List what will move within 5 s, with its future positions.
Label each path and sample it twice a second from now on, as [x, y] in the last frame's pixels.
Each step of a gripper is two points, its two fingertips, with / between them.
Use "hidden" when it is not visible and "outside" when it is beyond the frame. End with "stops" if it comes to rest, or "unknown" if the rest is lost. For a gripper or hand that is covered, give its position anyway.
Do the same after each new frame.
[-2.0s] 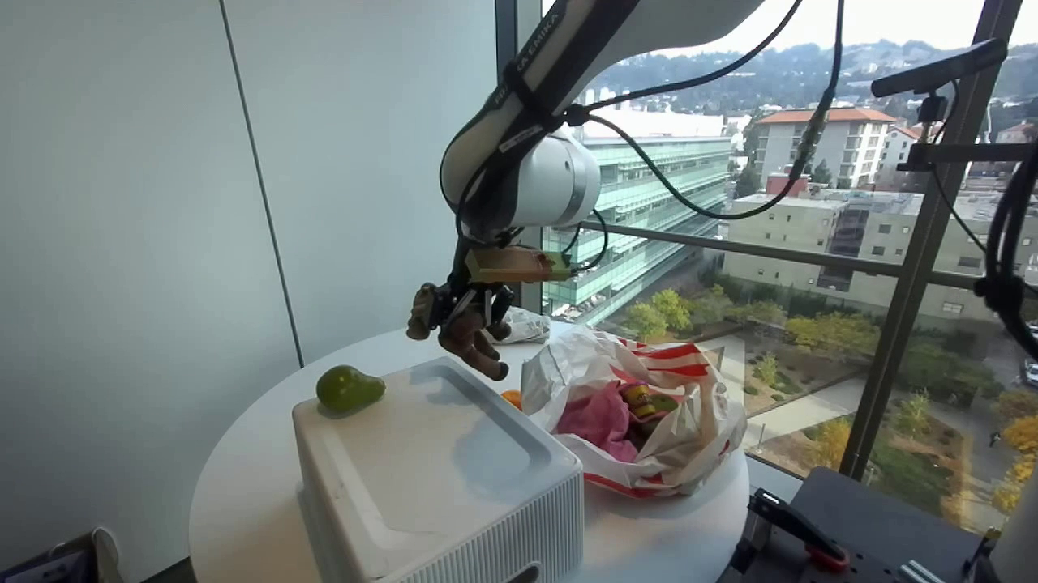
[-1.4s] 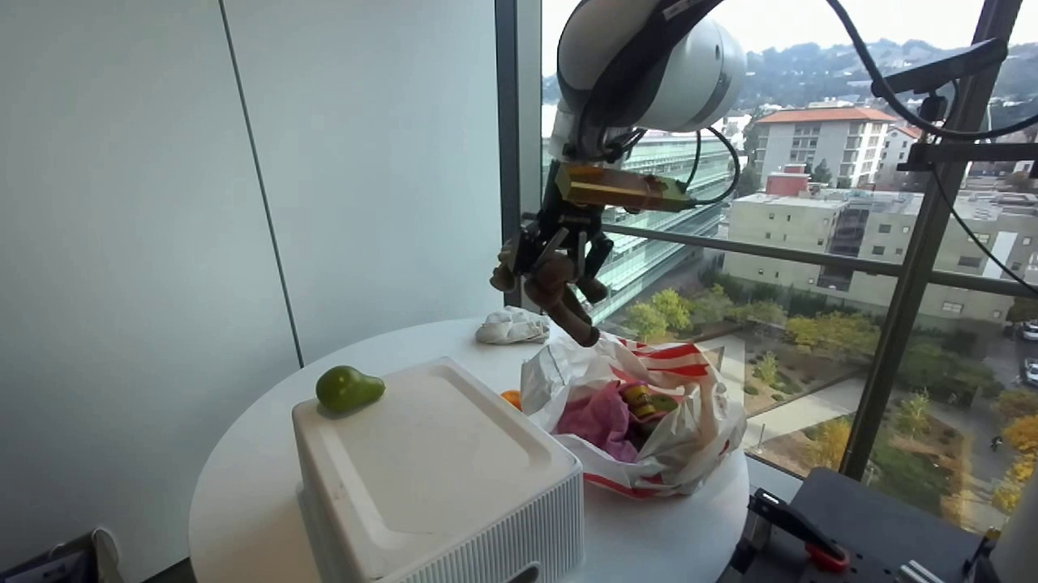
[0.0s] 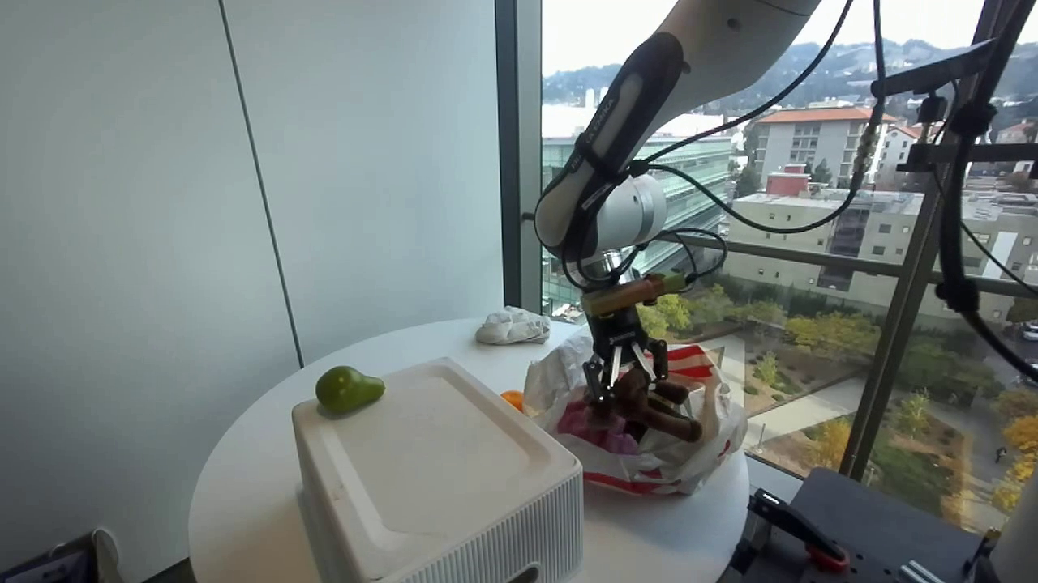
brown plush toy: [642, 406] [618, 389] [609, 391] [608, 401] [607, 412] stops
gripper: [646, 410]/[644, 411] [617, 394]/[615, 394] [605, 380]/[603, 381] [612, 412]/[610, 412] [633, 423]/[613, 433] [649, 351]/[602, 385] [534, 330]/[477, 357] [416, 322]/[350, 328] [379, 353]/[311, 353] [362, 368]/[298, 365] [359, 374]/[300, 368]

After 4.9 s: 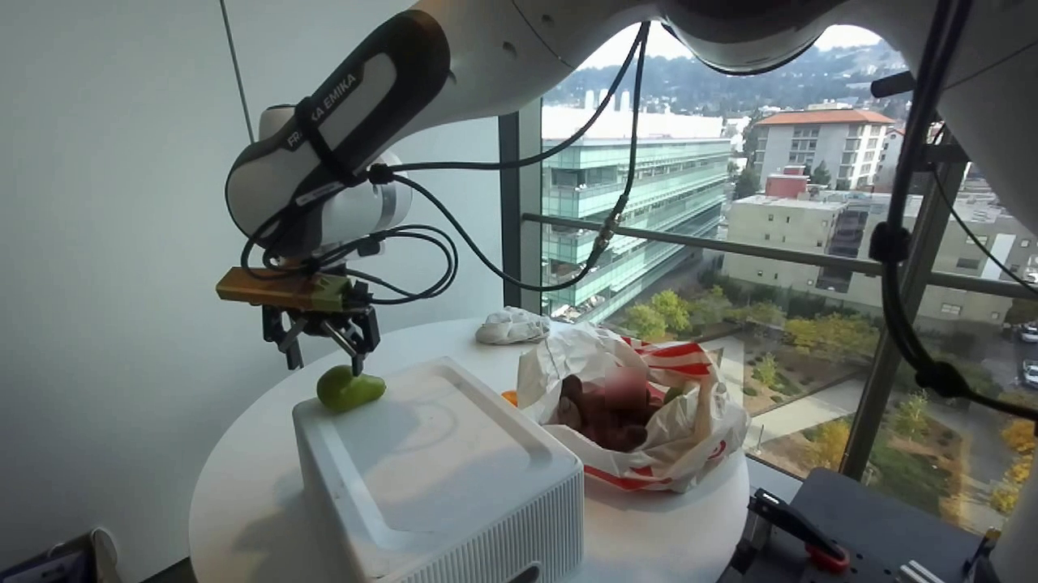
green pear-shaped fruit: [347, 389] [347, 389] [348, 388] [351, 385] [364, 356] [422, 295] [528, 319] [638, 377] [643, 375] [620, 382] [589, 382]
gripper: [358, 371]/[299, 366] [361, 382]/[304, 379] [369, 383]/[314, 382] [371, 394]/[329, 394] [382, 363]/[341, 363] [442, 301]/[400, 302] [560, 310]/[513, 317] [682, 386]/[633, 392] [665, 381]/[623, 386] [641, 387]/[600, 391] [627, 362]/[576, 367]

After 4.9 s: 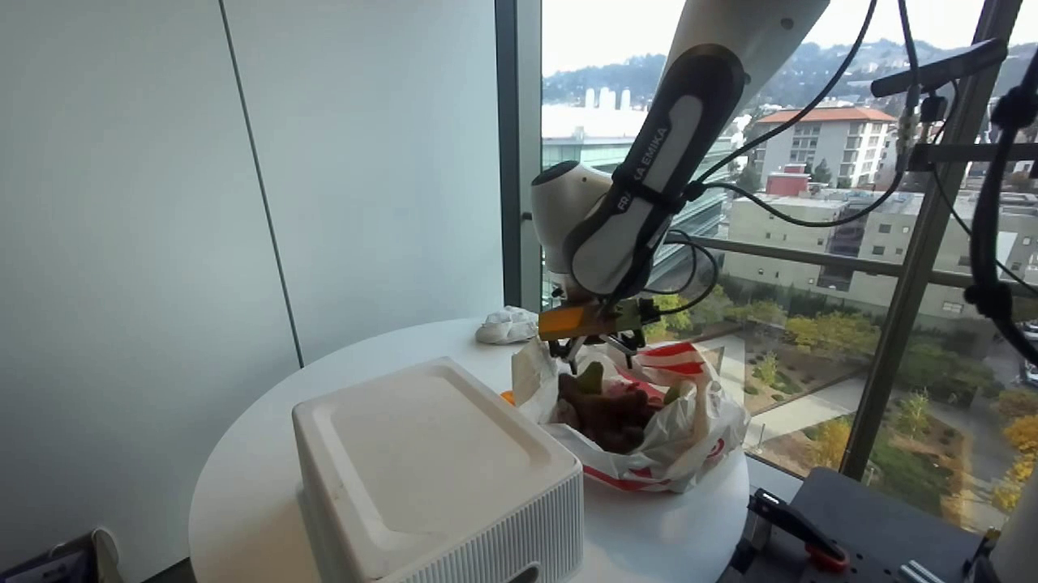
gripper: [628, 365]/[577, 371] [624, 377]/[565, 381] [651, 400]/[598, 416] [644, 407]/[610, 436] [613, 415]/[600, 452] [597, 444]/[594, 482] [593, 477]/[590, 493] [597, 497]/[597, 498] [600, 471]/[598, 473] [596, 401]/[594, 402] [615, 390]/[600, 398]

